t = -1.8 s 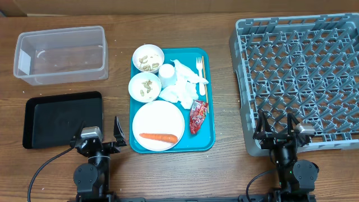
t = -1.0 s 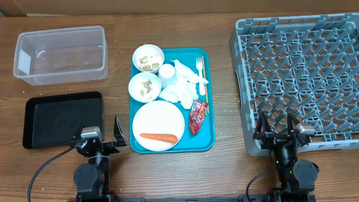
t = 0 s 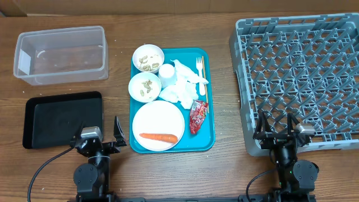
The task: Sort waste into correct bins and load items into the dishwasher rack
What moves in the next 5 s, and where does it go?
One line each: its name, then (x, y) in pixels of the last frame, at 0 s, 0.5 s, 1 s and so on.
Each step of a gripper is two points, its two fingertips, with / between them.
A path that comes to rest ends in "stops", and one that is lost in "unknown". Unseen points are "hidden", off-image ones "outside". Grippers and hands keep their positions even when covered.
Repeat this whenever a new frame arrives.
robot's left gripper: (85, 122)/(115, 117) (85, 122)/(115, 117) (85, 122)/(115, 117) (85, 122)/(115, 117) (85, 122)/(115, 117) (85, 122)/(115, 117) (85, 122)/(115, 117) (114, 116)/(140, 123) (112, 113)/(140, 118) (141, 121)/(170, 127) (144, 149)/(168, 130)

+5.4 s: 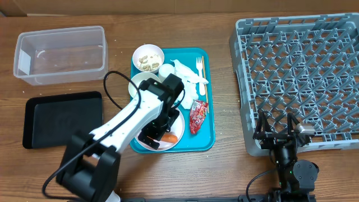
orange carrot: (160, 137) (160, 137) (154, 137) (149, 137) (108, 118) (72, 136) stops
white bowl: (145, 87) (145, 87) (145, 87) (145, 87) (145, 87) (145, 87) (145, 87) (145, 87) (144, 88) (142, 90) (131, 93)
robot's left gripper: (152, 146)/(167, 123) (154, 146)/(168, 124) (161, 141)/(167, 132) (146, 143)/(150, 139) (100, 117)/(104, 112) (62, 142)/(64, 132) (66, 108)/(74, 96) (142, 83)/(169, 81) (155, 92)/(166, 94) (157, 93)/(160, 94) (156, 95)/(156, 95)

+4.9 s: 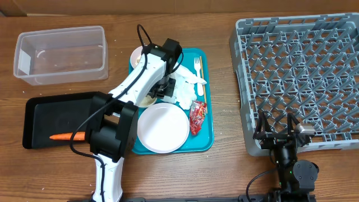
white bowl: (141, 91) (89, 100) (80, 107) (77, 109) (74, 103) (72, 99) (73, 100) (74, 100) (91, 96) (113, 91) (132, 87)
robot's left gripper: (157, 96)/(157, 96) (107, 88)/(107, 88) (88, 96)/(88, 96) (74, 105)/(74, 104) (71, 100)/(71, 100) (67, 95)/(67, 95) (69, 98)/(69, 98) (69, 98)/(69, 98) (74, 104)/(74, 104) (102, 84)/(102, 84) (145, 82)/(145, 82)

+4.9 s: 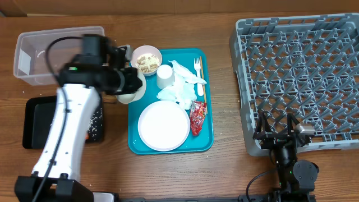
white bowl: (131, 86) (135, 87) (141, 89) stops
robot's left gripper: (141, 83)/(141, 83) (149, 84)/(149, 84) (154, 86)/(156, 86) (148, 85)/(163, 84) (122, 49)/(145, 44) (130, 55)/(153, 52) (127, 58)/(149, 55) (128, 62)/(148, 59) (134, 66)/(144, 64) (136, 65)/(137, 65) (133, 57)/(133, 57)

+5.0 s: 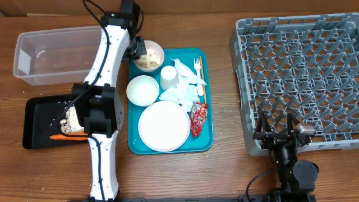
pale pink bowl: (148, 56) (112, 78) (76, 100) (46, 113) (25, 113) (12, 113) hidden (27, 109) (24, 109) (21, 110) (26, 110)
robot's left gripper: (133, 57)/(133, 57) (93, 52)/(93, 52) (63, 92)/(63, 92) (30, 135)/(30, 135) (5, 127)/(6, 127) (12, 118)/(12, 118) (24, 116)/(24, 116) (23, 100)/(23, 100) (19, 96)/(19, 96) (18, 95)/(18, 95) (21, 94)/(21, 94)

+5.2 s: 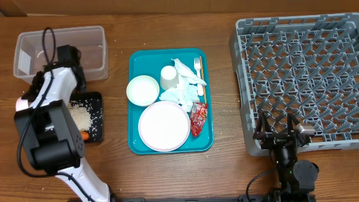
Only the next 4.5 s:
pale pink bowl: (28, 109) (49, 107) (92, 67) (144, 43) (145, 39) (147, 54) (147, 61) stops
robot's left gripper: (22, 100)/(22, 101) (23, 114)/(23, 114) (79, 63)/(79, 63) (123, 29)/(123, 29) (137, 45)/(138, 45) (133, 58)/(133, 58) (128, 63)/(137, 61) (95, 61)/(127, 55) (113, 93)/(142, 87) (148, 99)/(173, 101)
robot's right gripper: (262, 113)/(289, 114) (262, 113)/(289, 114) (262, 113)/(289, 114) (262, 113)/(289, 114) (262, 113)/(289, 114) (262, 113)/(289, 114) (262, 113)/(289, 114) (262, 113)/(289, 114) (258, 113)/(284, 113) (258, 116)/(270, 109)

